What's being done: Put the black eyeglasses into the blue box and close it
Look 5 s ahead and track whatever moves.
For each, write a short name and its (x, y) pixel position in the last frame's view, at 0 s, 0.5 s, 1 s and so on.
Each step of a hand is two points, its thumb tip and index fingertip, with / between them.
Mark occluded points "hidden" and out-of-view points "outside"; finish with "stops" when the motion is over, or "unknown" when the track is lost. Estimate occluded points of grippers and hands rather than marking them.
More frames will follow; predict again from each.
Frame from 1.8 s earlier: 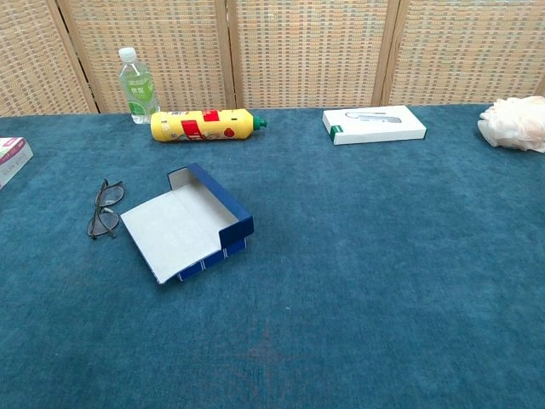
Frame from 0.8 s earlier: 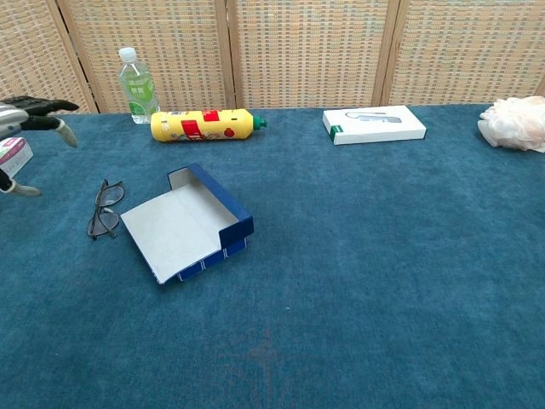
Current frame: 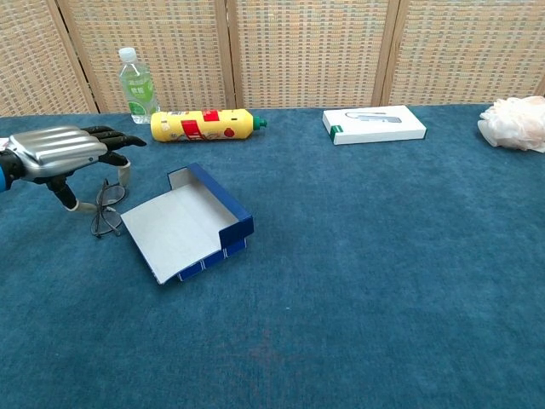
black eyeglasses: (107, 209) (108, 209) (101, 206) (84, 184) (80, 146) (137, 161) (170, 191) (188, 209) (192, 212) stops
silver and black robot hand: (96, 209)/(123, 185) (97, 211)/(112, 199) (95, 202)/(101, 199) (78, 175)/(86, 177) (70, 134)/(78, 138) (127, 150)/(136, 152) (160, 182)/(171, 182) (179, 201)/(193, 190) (176, 205)/(206, 157) (151, 217)/(189, 156) (116, 243)/(148, 202)

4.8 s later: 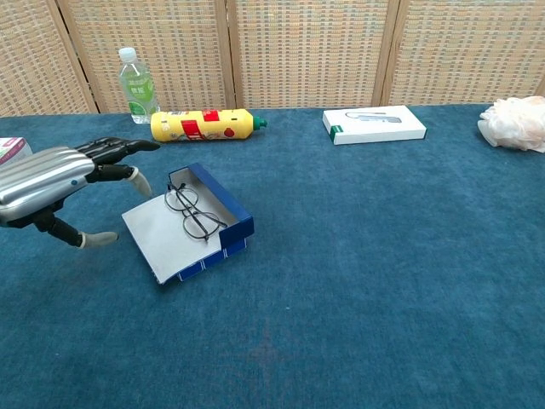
black eyeglasses: (192, 212) (192, 212) (192, 212) (196, 211) (198, 209) (198, 209) (200, 209) (188, 211) (173, 214) (182, 220) (207, 204)
blue folding glasses box: (188, 222) (188, 222) (188, 222) (190, 220) (192, 215) (198, 210) (200, 210) (188, 211) (169, 214) (179, 216) (201, 206)
silver and black robot hand: (117, 236)/(150, 195) (116, 256)/(145, 214) (129, 257)/(157, 217) (138, 246)/(167, 216) (140, 228)/(164, 209) (152, 216)/(170, 206) (157, 218)/(169, 213) (148, 212)/(157, 208) (130, 203)/(139, 198) (148, 205)/(161, 196) (168, 199)/(179, 191)

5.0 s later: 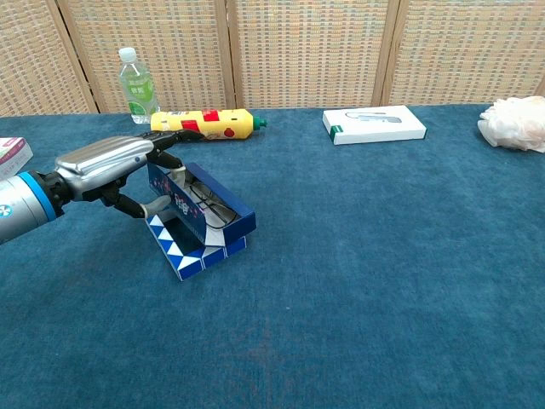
black eyeglasses: (208, 203) (195, 214) (175, 228) (176, 235) (176, 235) hidden hidden hidden hidden hidden hidden
blue folding glasses box: (202, 205) (188, 214) (170, 224) (175, 229) (176, 230) (178, 233) (178, 233) (178, 233) (176, 233) (175, 227) (178, 222)
silver and black robot hand: (169, 199)/(180, 190) (154, 205)/(166, 198) (135, 210)/(148, 203) (150, 211)/(164, 203) (157, 210)/(178, 193) (155, 207)/(204, 157) (135, 238)/(203, 173) (146, 259)/(222, 191) (163, 257)/(204, 222) (169, 251)/(199, 216) (161, 230)/(218, 162)

